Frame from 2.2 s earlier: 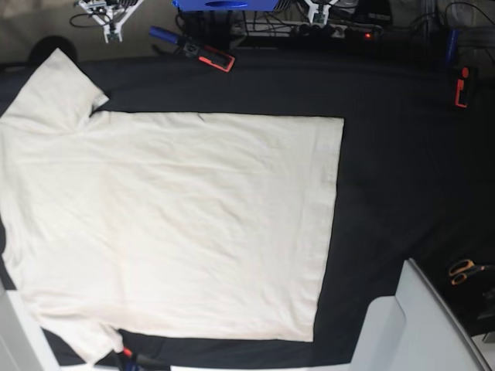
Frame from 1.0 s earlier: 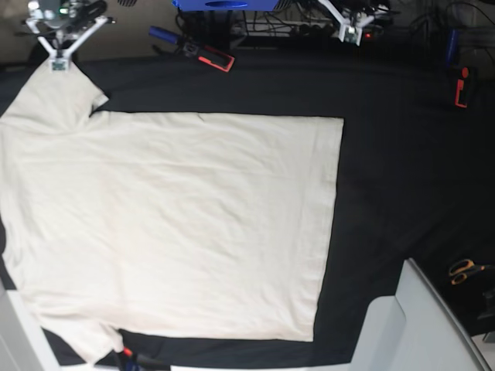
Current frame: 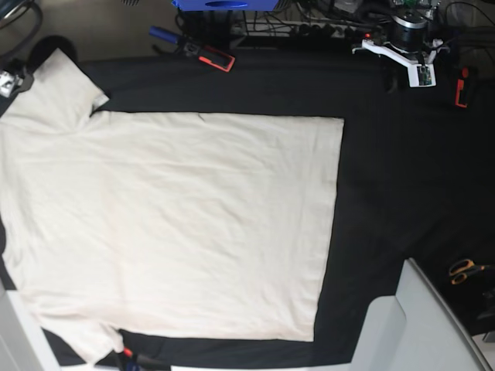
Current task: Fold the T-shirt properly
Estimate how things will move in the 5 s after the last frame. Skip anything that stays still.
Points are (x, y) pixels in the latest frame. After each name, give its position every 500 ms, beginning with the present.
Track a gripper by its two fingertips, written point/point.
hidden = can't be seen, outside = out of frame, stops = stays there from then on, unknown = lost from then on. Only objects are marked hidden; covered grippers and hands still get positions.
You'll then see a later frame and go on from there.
robot's left gripper: (399, 88)/(388, 89) (394, 89)/(384, 89) (394, 89)/(384, 89) (390, 92)/(379, 92) (395, 95)/(374, 105) (354, 122)/(333, 131) (335, 127)/(313, 135) (331, 119)/(318, 124) (351, 111)/(338, 121) (335, 113)/(322, 125) (331, 120)/(318, 131)
robot's right gripper: (26, 92)/(7, 81) (27, 106)/(11, 93) (37, 107)/(26, 99) (40, 102)/(40, 102) stops

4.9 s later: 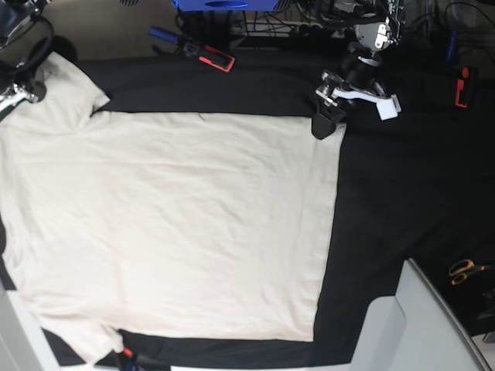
white T-shirt: (159, 219) (159, 219) (159, 219) (159, 218) (159, 217) (159, 219) (160, 235) (160, 243) (161, 248) (162, 253) (163, 256)
robot's left gripper: (332, 118)/(319, 130) (330, 124)/(316, 135) (325, 126)/(321, 129) (321, 124)/(320, 124) (328, 120)/(327, 121) (326, 145)/(325, 145) (326, 190)/(325, 190) (326, 206)/(326, 206) (320, 220)/(319, 220) (321, 233)/(320, 233) (325, 246)/(324, 246)
robot's right gripper: (41, 100)/(41, 99) (41, 100)/(40, 99) (41, 100)/(41, 99) (41, 99)/(41, 99) (44, 90)/(44, 89) (34, 124)/(34, 124) (20, 170)/(19, 169) (30, 199)/(30, 199) (27, 217)/(27, 216) (22, 232)/(22, 231) (20, 240)/(20, 240)

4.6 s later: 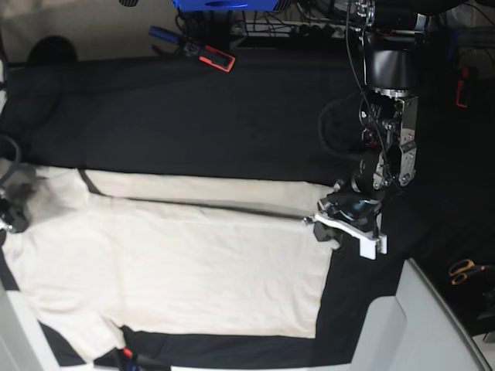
robot's left gripper: (321, 237)/(321, 238) (326, 254)/(325, 254) (326, 254)/(325, 254) (330, 261)/(329, 261) (353, 277)/(316, 291) (347, 211)/(305, 219) (349, 185)/(314, 200) (346, 190)/(317, 212) (344, 200)/(317, 223) (322, 204)/(321, 205) (322, 205)/(321, 206)
robot's right gripper: (22, 233)/(21, 233) (19, 242)/(19, 241) (28, 256)/(27, 256) (35, 259)/(34, 259) (15, 287)/outside (9, 196)/(7, 166) (11, 187)/(10, 168) (11, 185)/(10, 166) (10, 182)/(10, 163) (10, 182)/(10, 164) (17, 206)/(22, 186)

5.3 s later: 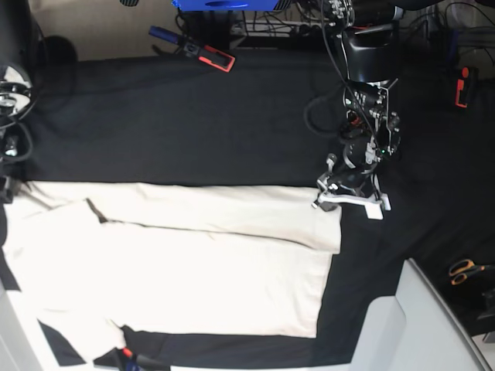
white T-shirt: (165, 259) (165, 259) (165, 259) (166, 252) (170, 226) (174, 200) (179, 177) (182, 168) (184, 164) stops
robot's left gripper: (326, 208)/(325, 209) (326, 209)/(326, 210) (326, 209)/(325, 210) (331, 209)/(330, 210) (336, 184)/(335, 185) (353, 146)/(352, 146) (362, 107)/(361, 108) (367, 96)/(366, 97) (379, 85)/(364, 91) (445, 82)/(429, 95) (436, 171)/(415, 179)
robot's right gripper: (3, 202)/(10, 181) outside/(4, 173) (6, 185)/(9, 179) outside outside (1, 129)/(1, 128) (1, 102)/(1, 101) (4, 92)/(4, 91) (5, 104)/(6, 81) outside (2, 196)/outside

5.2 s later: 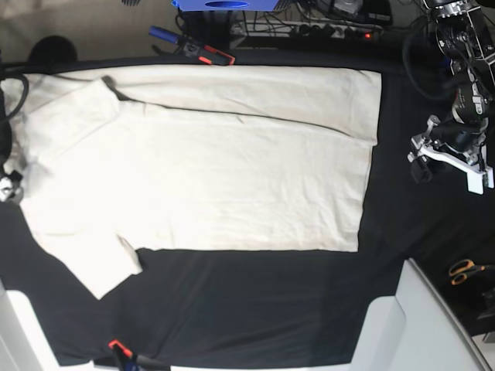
robot's left gripper: (439, 170)/(418, 179) (440, 171)/(420, 179) (441, 171)/(420, 179) (439, 172)/(418, 180) (438, 172)/(417, 180) (422, 166)/(401, 173) stops
robot's right gripper: (15, 205)/outside (15, 201)/(5, 193) (11, 193)/(10, 192) (16, 193)/(15, 192) (19, 179)/(18, 178) (37, 165)/(36, 165) (49, 154)/(32, 152) (33, 205)/(18, 199) (41, 204)/(25, 201) (45, 205)/(30, 201) (41, 204)/(35, 202)

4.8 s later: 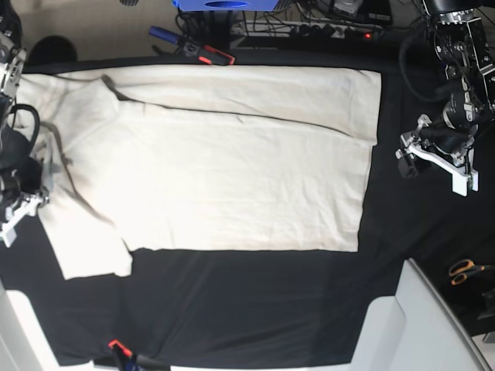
white T-shirt: (193, 162) (193, 162) (193, 162) (193, 162) (193, 162) (193, 162) (194, 162) (197, 162) (203, 173) stops
robot's left gripper: (426, 167)/(404, 174) (426, 167)/(404, 174) (419, 206)/(400, 215) (389, 223)/(371, 232) (378, 225)/(359, 233) (350, 231)/(338, 237) (351, 221)/(350, 221) (367, 239)/(366, 240) (368, 265)/(368, 266) (376, 262)/(375, 262) (376, 253)/(375, 254)
robot's right gripper: (45, 205)/(31, 201) (38, 203)/(38, 203) (39, 203)/(38, 203) (37, 203)/(37, 203) (38, 203)/(37, 203) (37, 203)/(36, 203) (38, 200)/(37, 200) (36, 208)/(35, 208) (30, 229)/(29, 228) (27, 247)/(26, 247) (19, 243)/(18, 243)

